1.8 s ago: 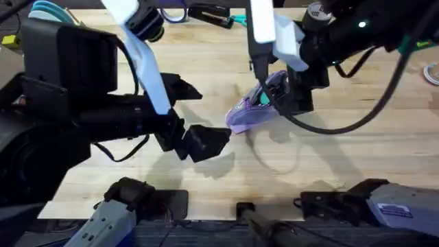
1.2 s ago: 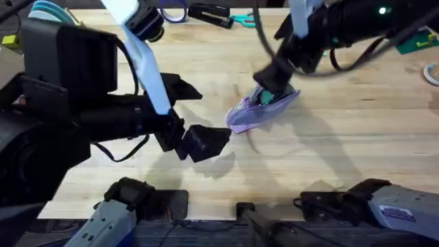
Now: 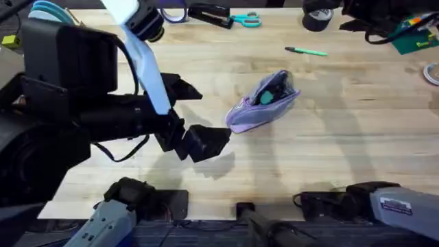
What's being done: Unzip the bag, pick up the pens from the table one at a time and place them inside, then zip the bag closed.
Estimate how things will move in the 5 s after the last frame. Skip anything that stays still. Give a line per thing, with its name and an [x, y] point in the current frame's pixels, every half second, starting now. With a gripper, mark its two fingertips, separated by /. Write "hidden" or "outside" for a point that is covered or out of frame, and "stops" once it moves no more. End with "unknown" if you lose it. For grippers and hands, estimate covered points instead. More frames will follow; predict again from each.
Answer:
green pen: [306, 51] [306, 51] [306, 51] [306, 51] [306, 51] [306, 52] [309, 55] [308, 56] [336, 36] [357, 25] [354, 38]
robot's right gripper: [310, 9]/[343, 24] [317, 8]/[354, 18] [314, 13]/[344, 29] [310, 26]/[334, 43] [302, 40]/[324, 55] [311, 47]/[318, 52] [315, 49]/[315, 49] [315, 50]/[315, 50] [346, 22]/[346, 22] [376, 4]/[377, 4] [375, 37]/[375, 37]

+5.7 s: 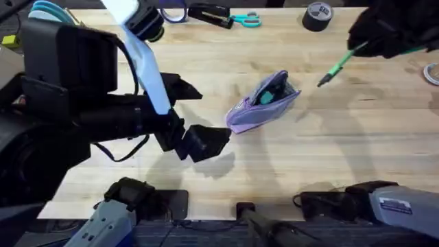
green pen: [342, 64] [315, 73] [288, 82] [278, 91] [269, 94] [265, 97] [264, 99] [266, 100] stops
robot's right gripper: [353, 47]/[353, 47] [324, 53]/[324, 53] [299, 68]/[299, 68] [290, 79]/[290, 79] [280, 84]/[280, 84] [275, 90]/[275, 91] [276, 91]/[276, 91] [265, 83]/[287, 101] [264, 82]/[289, 102] [265, 72]/[297, 89] [270, 66]/[309, 73]

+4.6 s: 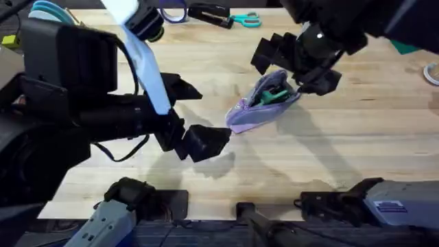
robot's left gripper: [202, 97]/[227, 126] [201, 98]/[226, 128] [195, 89]/[215, 125] [184, 80]/[201, 113] [188, 80]/[199, 111] [192, 83]/[200, 113] stops
robot's right gripper: [266, 71]/[300, 86] [271, 66]/[310, 72] [271, 67]/[310, 71] [274, 65]/[314, 70] [273, 72]/[313, 77] [258, 85]/[294, 79] [243, 97]/[270, 70] [239, 102]/[263, 69] [235, 103]/[259, 73] [228, 108]/[247, 80] [228, 117]/[244, 92]

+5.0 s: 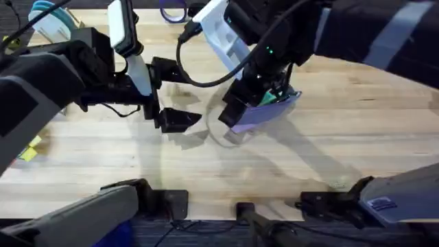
robot's left gripper: [192, 83]/[200, 113] [192, 83]/[200, 113] [192, 83]/[200, 113] [192, 83]/[200, 113] [192, 83]/[200, 113] [192, 83]/[201, 113] [201, 87]/[207, 118] [212, 100]/[217, 132] [221, 93]/[225, 126] [234, 93]/[239, 124] [244, 95]/[251, 122]
robot's right gripper: [228, 117]/[244, 92] [233, 116]/[244, 98] [238, 107]/[238, 107] [238, 107]/[238, 107] [240, 98]/[240, 98] [243, 97]/[243, 97] stops

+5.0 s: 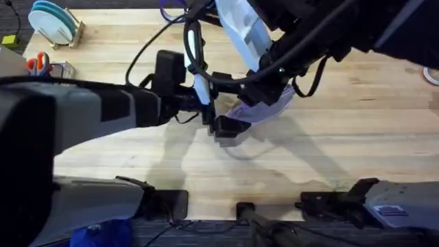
robot's left gripper: [244, 95]/[251, 122] [247, 99]/[251, 117] [249, 108]/[249, 108] stops
robot's right gripper: [245, 96]/[245, 96] [245, 96]/[245, 96] [244, 95]/[244, 95] [256, 88]/[256, 88] [276, 81]/[276, 81] [290, 73]/[291, 73] [257, 78]/[289, 88] [247, 72]/[278, 91] [242, 77]/[274, 97] [241, 74]/[275, 94] [238, 73]/[269, 93]

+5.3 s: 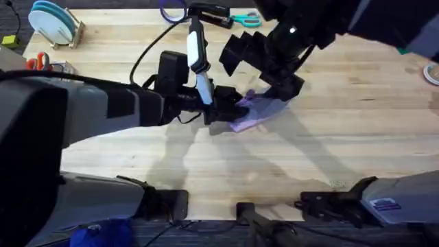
robot's right gripper: [232, 74]/[263, 94] [232, 81]/[257, 97] [238, 85]/[252, 94] [246, 93]/[246, 93] [246, 93]/[246, 93] [244, 89]/[244, 89] [249, 90]/[249, 90] [271, 85]/[271, 85] [295, 76]/[295, 76] [290, 70]/[300, 74] [273, 61]/[308, 78]

